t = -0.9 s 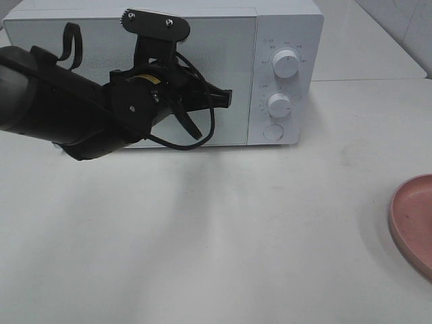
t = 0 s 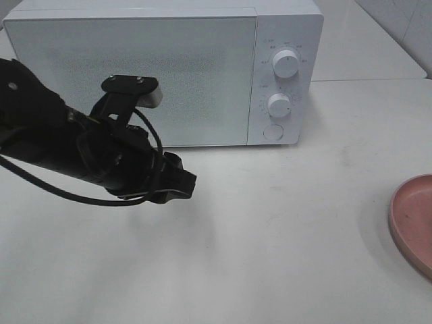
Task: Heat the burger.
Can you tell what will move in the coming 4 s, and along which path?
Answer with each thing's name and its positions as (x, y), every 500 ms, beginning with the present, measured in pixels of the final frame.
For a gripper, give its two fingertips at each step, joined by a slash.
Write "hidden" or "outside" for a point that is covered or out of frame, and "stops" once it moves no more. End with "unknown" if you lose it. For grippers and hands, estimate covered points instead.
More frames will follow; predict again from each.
black robot gripper: (195, 180)/(191, 194) (85, 190)/(78, 202) outside outside outside outside outside outside outside

